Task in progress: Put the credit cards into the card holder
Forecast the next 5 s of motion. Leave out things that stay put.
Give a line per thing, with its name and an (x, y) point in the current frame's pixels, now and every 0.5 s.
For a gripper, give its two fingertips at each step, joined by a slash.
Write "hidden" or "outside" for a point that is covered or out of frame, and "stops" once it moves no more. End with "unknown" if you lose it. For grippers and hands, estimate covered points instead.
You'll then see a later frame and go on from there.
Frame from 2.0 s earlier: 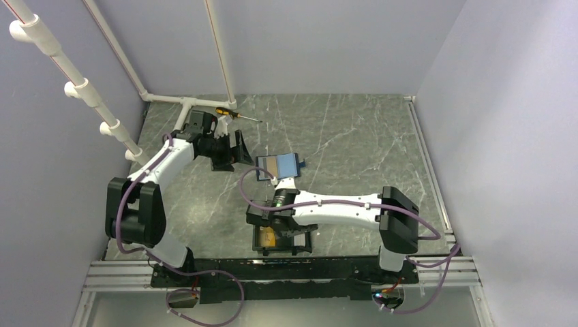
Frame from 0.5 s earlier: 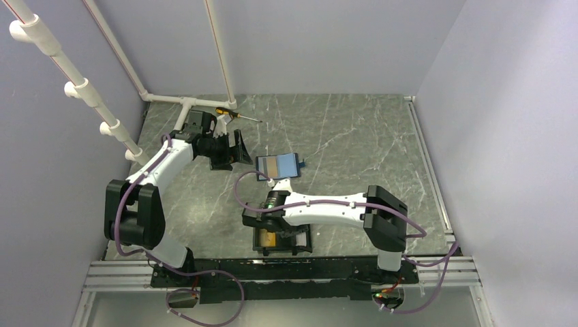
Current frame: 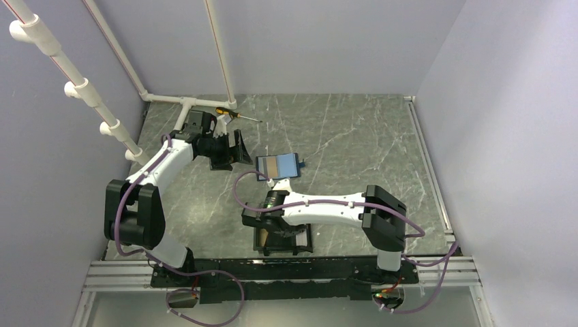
black card tray: (284, 234) (284, 234) (284, 234) (286, 234) (288, 233) (293, 233) stops
black credit card: (275, 238) (275, 238) (275, 238) (277, 238) (279, 238) (284, 238) (290, 220) (297, 184) (290, 157) (280, 146) (273, 140)
robot's left gripper: (233, 168)/(252, 162) (233, 168)/(252, 162) (233, 168)/(252, 162) (233, 168)/(252, 162) (233, 168)/(252, 162) (233, 168)/(252, 162) (233, 168)/(252, 163) (234, 168)/(253, 162) (263, 159)/(268, 151) (273, 149)/(273, 146) (270, 144)/(270, 144)
robot's right gripper: (301, 227)/(303, 227) (293, 229)/(308, 224) (293, 232)/(309, 226) (298, 230)/(308, 226) (301, 228)/(310, 225) (304, 227)/(306, 226) (301, 224)/(301, 224) (295, 204)/(295, 204) (294, 152)/(294, 152) (284, 142)/(284, 142) (282, 143)/(290, 146)

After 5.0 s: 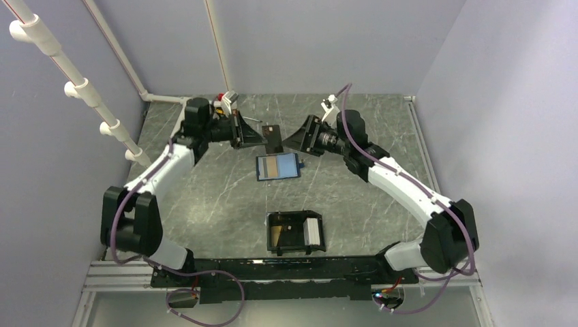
black credit card: (272, 139) (262, 165) (266, 168) (269, 169) (272, 169) (273, 168) (274, 166) (273, 163) (277, 163) (280, 164) (282, 164)
robot's left gripper: (267, 141)/(267, 141) (258, 166)/(258, 166) (262, 167)/(262, 167) (266, 169)/(266, 169) (268, 168)/(268, 168) (269, 168)/(269, 168) (270, 167)/(270, 167) (270, 162)/(270, 162) (273, 165)/(273, 165) (277, 167)/(281, 164) (274, 168)/(284, 163)
robot's right gripper: (283, 142)/(293, 146) (287, 156)/(287, 156) (295, 164)/(295, 164) stops

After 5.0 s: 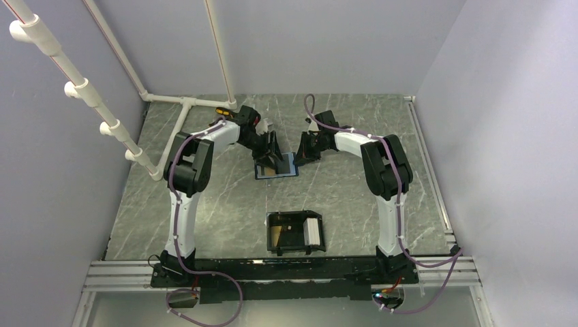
robot's left gripper: (275, 168)/(284, 163) (278, 166)/(288, 162) (275, 165)/(284, 162) (276, 168)/(276, 168) stops

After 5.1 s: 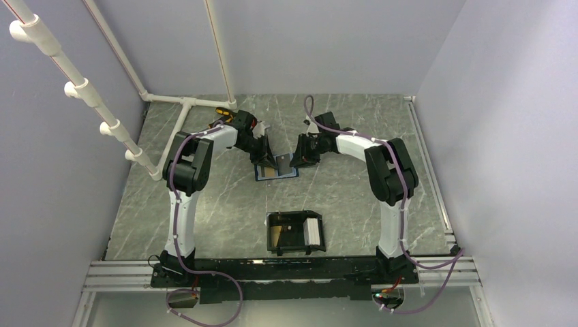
black credit card: (284, 164) (284, 164) (274, 166) (265, 168) hidden hidden hidden hidden hidden hidden hidden
robot's left gripper: (277, 168)/(277, 168) (277, 168)/(277, 168) (265, 167)/(271, 163) (240, 159)/(248, 154) (262, 188)/(276, 185) (257, 188)/(275, 185) stops
robot's right gripper: (290, 165)/(294, 166) (288, 167)/(291, 168) (279, 166)/(283, 168) (253, 168)/(261, 169) (298, 210)/(320, 204) (303, 228)/(326, 222) (309, 229)/(326, 224) (314, 225)/(322, 223) (309, 226)/(324, 221) (307, 229)/(322, 224) (313, 227)/(321, 224)

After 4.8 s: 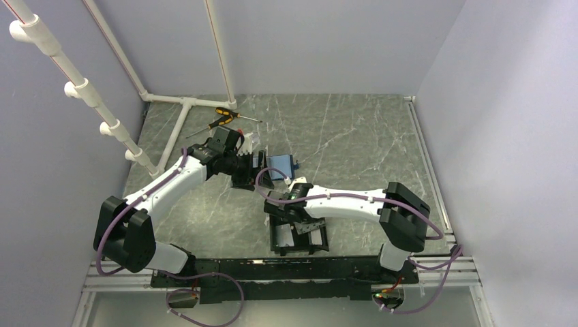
orange credit card: hidden hidden hidden hidden hidden hidden (306, 210) (305, 204) (305, 202) (301, 203) (295, 204)
silver credit card: hidden hidden hidden hidden (310, 232) (309, 211) (308, 210) (307, 204) (308, 202) (311, 206) (316, 212)
robot's left gripper: (255, 188)/(273, 186) (255, 188)/(273, 186) (255, 188)/(274, 186) (256, 188)/(274, 186) (255, 188)/(274, 186) (270, 175)/(282, 169) (289, 184)/(294, 178) (294, 197)/(295, 194) (298, 195)/(298, 195) (296, 198)/(296, 198) (289, 197)/(289, 197)
robot's right gripper: (311, 228)/(321, 224) (314, 227)/(324, 223) (318, 226)/(327, 222) (321, 225)/(323, 224) (310, 223)/(310, 223) (314, 204)/(315, 204) (315, 203)/(315, 203) (315, 198)/(315, 198) (315, 197)/(315, 197) (317, 199)/(317, 199) (322, 208)/(322, 208)

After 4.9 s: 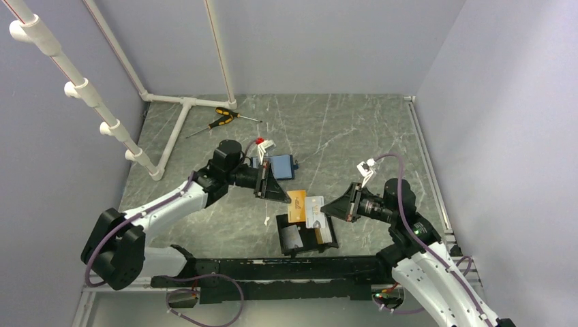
orange credit card: (296, 206) (286, 192) (286, 192) (286, 192) (286, 193) (286, 194) (285, 195) (281, 190) (277, 180) (274, 171) (270, 162)
silver credit card: (315, 211) (321, 214) (322, 225) stops
robot's left gripper: (290, 199)/(290, 199) (279, 186)/(279, 186) (280, 188)/(280, 188) (280, 188)/(280, 188) (280, 188)/(280, 188) (280, 189)/(280, 189) (280, 190)/(280, 190) (272, 184)/(272, 184) (271, 169)/(271, 169) (268, 163)/(268, 163) (257, 153)/(267, 146)
robot's right gripper: (322, 208)/(322, 208) (327, 209)/(327, 209) (324, 214)/(324, 214) (321, 217)/(321, 217) (321, 215)/(321, 215) (322, 221)/(322, 221) (319, 221)/(319, 221) (319, 220)/(321, 219) (284, 168)/(294, 169) (279, 163)/(281, 164) (274, 159)/(275, 159)

